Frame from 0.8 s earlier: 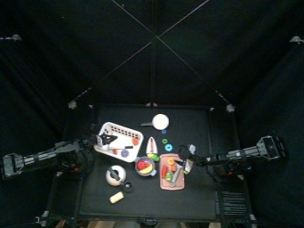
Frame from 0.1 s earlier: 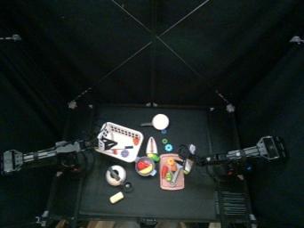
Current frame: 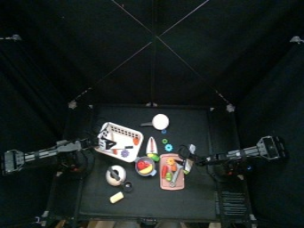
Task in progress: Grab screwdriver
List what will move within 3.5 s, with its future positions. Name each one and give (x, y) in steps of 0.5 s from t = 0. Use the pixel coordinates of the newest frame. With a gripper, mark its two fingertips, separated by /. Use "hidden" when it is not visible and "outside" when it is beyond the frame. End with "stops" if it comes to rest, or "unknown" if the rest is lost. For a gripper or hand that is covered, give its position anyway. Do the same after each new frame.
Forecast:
left gripper: (116, 142)/(116, 144) (118, 139)/(115, 143) (119, 136)/(118, 141) (119, 136)/(118, 141) (119, 137)/(118, 142) (119, 137)/(118, 142) stops

